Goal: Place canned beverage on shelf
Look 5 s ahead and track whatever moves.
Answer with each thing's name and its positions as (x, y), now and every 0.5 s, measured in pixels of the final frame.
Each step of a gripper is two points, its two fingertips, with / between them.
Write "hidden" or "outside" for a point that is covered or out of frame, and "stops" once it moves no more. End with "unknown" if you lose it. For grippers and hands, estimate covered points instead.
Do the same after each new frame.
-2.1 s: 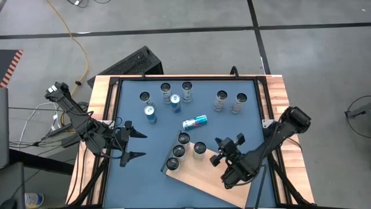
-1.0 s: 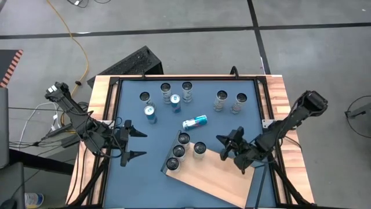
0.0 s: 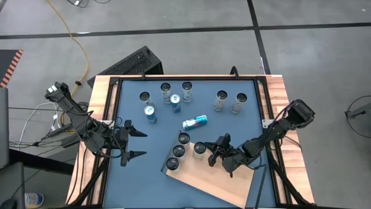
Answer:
silver can with black top: (199, 151) (197, 153) (196, 155) (192, 160) (189, 164) (187, 166) stops
robot's right gripper: (204, 143)/(204, 143) (200, 146)/(200, 146) (199, 149)/(199, 149) (195, 154)/(195, 154) (193, 160)/(193, 160) (194, 165)/(194, 165) (195, 158)/(195, 158) (192, 161)/(192, 161) (194, 163)/(194, 163) (191, 158)/(191, 158) (191, 162)/(191, 162)

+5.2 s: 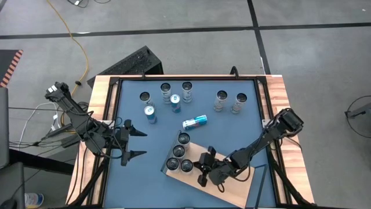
robot's right gripper: (191, 164)/(191, 164) (193, 165)/(193, 165) (189, 161)/(189, 161) (189, 164)/(189, 164) (193, 166)/(193, 166) (200, 164)/(200, 164) (203, 169)/(203, 160) (199, 140)/(205, 130) (219, 108)/(223, 100) (225, 98)/(229, 91) (221, 98)/(225, 88)

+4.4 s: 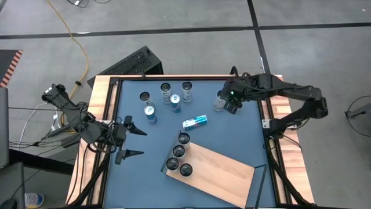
silver can with black top: (220, 100) (220, 100) (220, 100) (220, 100) (220, 100) (220, 100) (220, 103) (217, 115) (214, 127) (210, 136) (206, 145)
robot's left gripper: (148, 135)/(144, 152) (148, 134)/(145, 151) (147, 132)/(145, 149) (147, 132)/(145, 149) (147, 132)/(145, 149) (147, 132)/(145, 149) (147, 132)/(145, 149) (147, 131)/(145, 148) stops
robot's right gripper: (227, 97)/(231, 90) (221, 96)/(225, 88) (219, 99)/(224, 88) (218, 98)/(222, 86) (219, 101)/(223, 90) (219, 100)/(222, 89) (220, 103)/(223, 94) (220, 103)/(223, 95) (217, 123)/(222, 115) (219, 148)/(224, 139) (214, 153)/(218, 144)

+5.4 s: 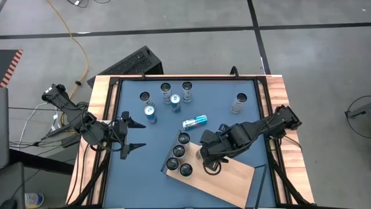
silver can with black top: (202, 152) (196, 156) (192, 157) (190, 157) (190, 157) (189, 158) (188, 158) (188, 158) (198, 157) stops
robot's left gripper: (146, 127)/(147, 144) (146, 126)/(147, 142) (146, 125)/(147, 141) (147, 125)/(149, 141) (147, 125)/(149, 141) (147, 125)/(149, 141) (148, 127)/(149, 143) (148, 126)/(149, 143) (150, 136)/(147, 153) (149, 157)/(144, 175) (149, 166)/(145, 184)
robot's right gripper: (208, 153)/(212, 143) (205, 156)/(209, 146) (197, 155)/(201, 145) (199, 156)/(203, 146) (200, 158)/(203, 147) (201, 159)/(203, 147) (201, 161)/(203, 146) (198, 160)/(202, 146) (205, 171)/(209, 155) (194, 206)/(198, 188) outside/(175, 206)

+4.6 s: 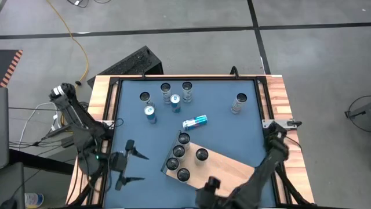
robot's right gripper: (190, 208)/(195, 191) outside/(178, 204) (174, 198)/(175, 198) (176, 188)/(176, 188) (179, 185)/(179, 185) (182, 183)/(182, 183) (183, 181)/(183, 181) (187, 179)/(187, 179) (200, 186)/(200, 186) (204, 172)/(204, 172) (212, 176)/(212, 176)

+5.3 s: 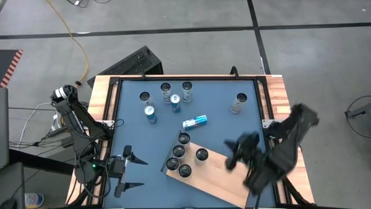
silver can with black top: (201, 157) (201, 157) (201, 157) (201, 157) (200, 158) (198, 158) (196, 159) (195, 160) (194, 161) (192, 160) (191, 158)
robot's left gripper: (148, 165)/(144, 184) (151, 160)/(149, 178) (151, 158)/(150, 177) stops
robot's right gripper: (225, 140)/(225, 140) (219, 139)/(219, 139) (212, 141)/(212, 141) (208, 145)/(208, 145) (204, 147)/(204, 147) (199, 148)/(199, 148) (206, 152)/(206, 152) (200, 157)/(200, 157) (201, 163)/(201, 163) (196, 163)/(196, 163) (202, 163)/(202, 163)

